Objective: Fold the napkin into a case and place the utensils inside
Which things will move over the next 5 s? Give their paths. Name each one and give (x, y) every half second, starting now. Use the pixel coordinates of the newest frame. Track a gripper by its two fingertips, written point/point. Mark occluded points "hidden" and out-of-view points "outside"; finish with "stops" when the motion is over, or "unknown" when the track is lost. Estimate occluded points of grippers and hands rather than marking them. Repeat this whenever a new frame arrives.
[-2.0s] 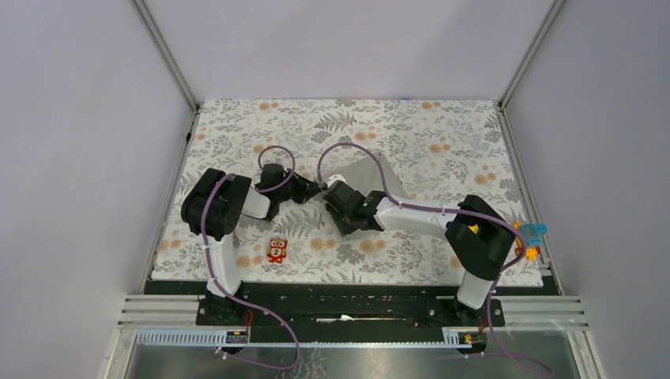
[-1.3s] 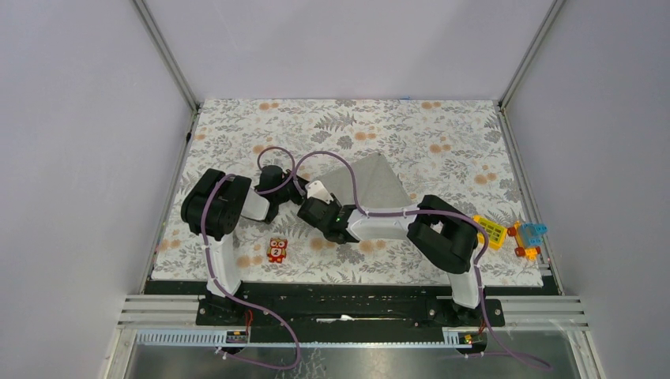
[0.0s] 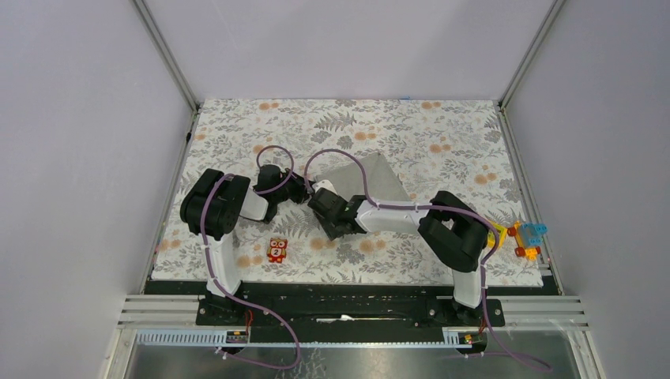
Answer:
grey cloth napkin: (362, 197) (362, 197) (342, 198) (315, 199) (333, 214) (348, 216) (351, 212) stops
robot's left gripper: (321, 184)/(321, 184) (321, 184)/(321, 184) (322, 180)/(322, 180) (310, 153)/(310, 153) (371, 183)/(371, 183) (386, 179)/(398, 178) (377, 213)/(392, 214) (377, 242)/(387, 245) (384, 242)/(385, 242) (386, 244)/(389, 245) (374, 233)/(388, 238)
robot's right gripper: (333, 232)/(343, 225) (342, 225)/(342, 225) (339, 225)/(339, 225) (311, 216)/(311, 216) (371, 229)/(371, 229) (385, 229)/(391, 232) (392, 215)/(399, 219) (390, 231)/(396, 234) (390, 237)/(392, 238) (395, 231)/(397, 232) (388, 218)/(397, 223)

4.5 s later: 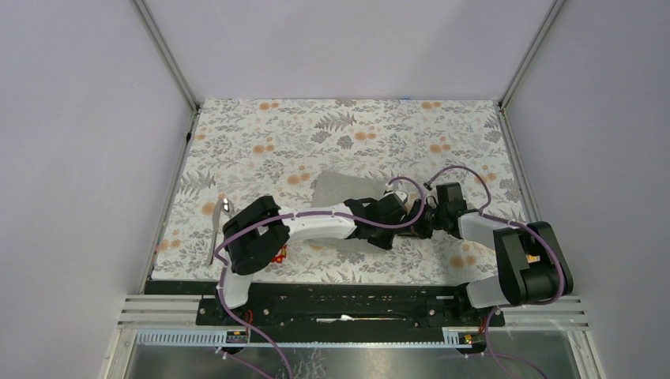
grey cloth napkin: (352, 210) (352, 210) (352, 210) (361, 199) stops
robot's left gripper: (386, 244)/(390, 245) (371, 230)/(385, 234) (331, 213)/(346, 213) (312, 190)/(324, 184) (323, 173)/(331, 168) (323, 177)/(329, 173) (318, 174)/(321, 171) (321, 172)/(326, 169) (318, 177)/(327, 171) (333, 166)/(344, 160) (318, 173)/(329, 166)
robot's right gripper: (395, 231)/(397, 232) (387, 215)/(397, 221) (383, 184)/(387, 187) (383, 169)/(398, 172) (395, 207)/(400, 209) (400, 210)/(404, 212) (401, 210)/(405, 212) (401, 200)/(407, 203) (405, 208)/(412, 212) (377, 153)/(385, 159) (370, 157)/(374, 160)

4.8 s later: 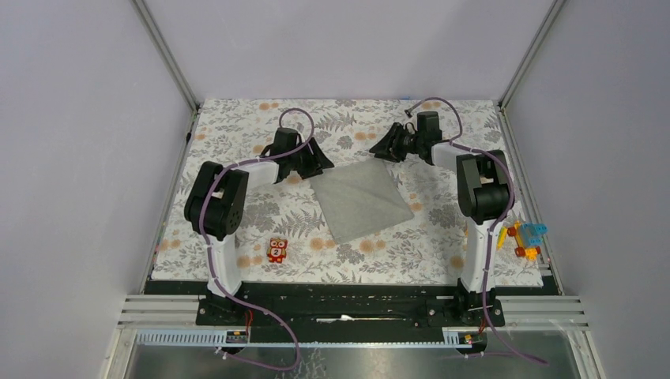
robot's left gripper: (322, 171)/(333, 165) (318, 174)/(330, 166) (341, 203)/(356, 199) (345, 235)/(360, 232) (339, 225)/(358, 224) (270, 199)/(291, 189) (252, 203)/(275, 191) (250, 203)/(274, 192) (248, 203)/(273, 191) (271, 206)/(297, 196) (292, 206)/(306, 188)
robot's right gripper: (370, 151)/(374, 155) (374, 157)/(379, 160) (382, 189)/(394, 193) (397, 210)/(408, 214) (401, 207)/(421, 211) (342, 227)/(361, 219) (335, 247)/(347, 238) (340, 249)/(352, 239) (349, 241)/(351, 239) (348, 240)/(349, 239) (349, 228)/(351, 227)

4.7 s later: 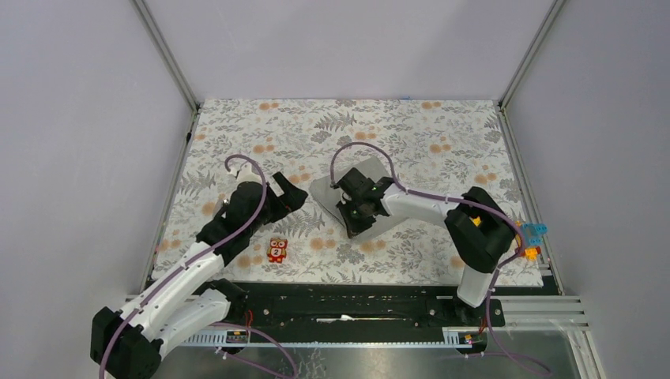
robot's left gripper: (283, 205)/(305, 193) (304, 208)/(315, 189) (318, 199)/(322, 186) (317, 192)/(320, 184) (316, 188)/(317, 185) (297, 189)/(298, 188) (307, 180)/(309, 179) (316, 181)/(319, 180) (325, 178)/(328, 177) (328, 179)/(336, 176) (326, 170)/(341, 163)

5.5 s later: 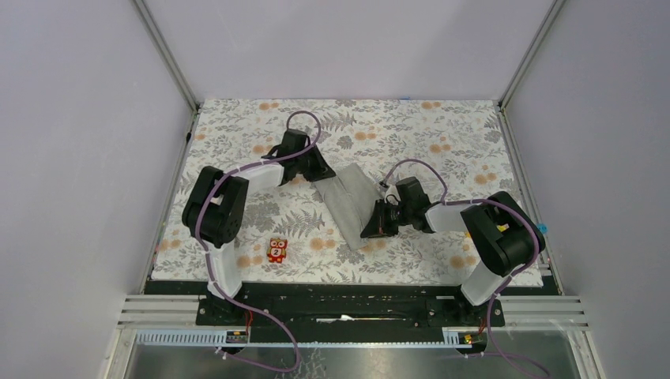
robot's left gripper: (334, 173)/(335, 173) (334, 180)/(337, 179) (337, 179)/(338, 178) (335, 179)/(336, 178) (336, 173)/(341, 170) (334, 171)/(335, 170) (329, 178)/(329, 178) (329, 179)/(329, 179) (329, 179)/(329, 179) (323, 176)/(332, 167) (316, 199)/(328, 192)
robot's right gripper: (362, 235)/(363, 235) (360, 230)/(361, 230) (362, 229)/(364, 230) (353, 208)/(363, 208) (348, 217)/(353, 218) (331, 197)/(340, 199) (311, 197)/(319, 199) (324, 219)/(332, 221) (342, 244)/(349, 246) (372, 215)/(387, 220) (385, 198)/(397, 202)

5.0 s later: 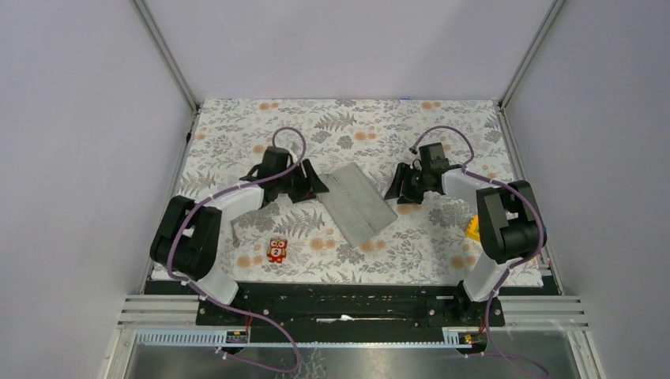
grey cloth napkin: (356, 203) (355, 204) (350, 207) (349, 208) (349, 208) (350, 209) (351, 210) (352, 212) (352, 213) (354, 216) (359, 220)
robot's left gripper: (316, 195)/(328, 189) (320, 194)/(330, 189) (312, 188)/(329, 183) (351, 231)/(375, 235) (366, 235)/(384, 240) (375, 236)/(377, 237) (374, 240)/(374, 240) (372, 238)/(372, 238) (372, 239)/(372, 239) (376, 240)/(376, 240) (387, 239)/(387, 239)
robot's right gripper: (385, 197)/(397, 201) (382, 214)/(386, 216) (371, 230)/(385, 237) (413, 207)/(436, 220) (412, 213)/(436, 225) (406, 214)/(429, 225) (393, 211)/(412, 223) (379, 201)/(390, 214) (375, 193)/(382, 202) (377, 193)/(381, 198) (382, 194)/(382, 194)

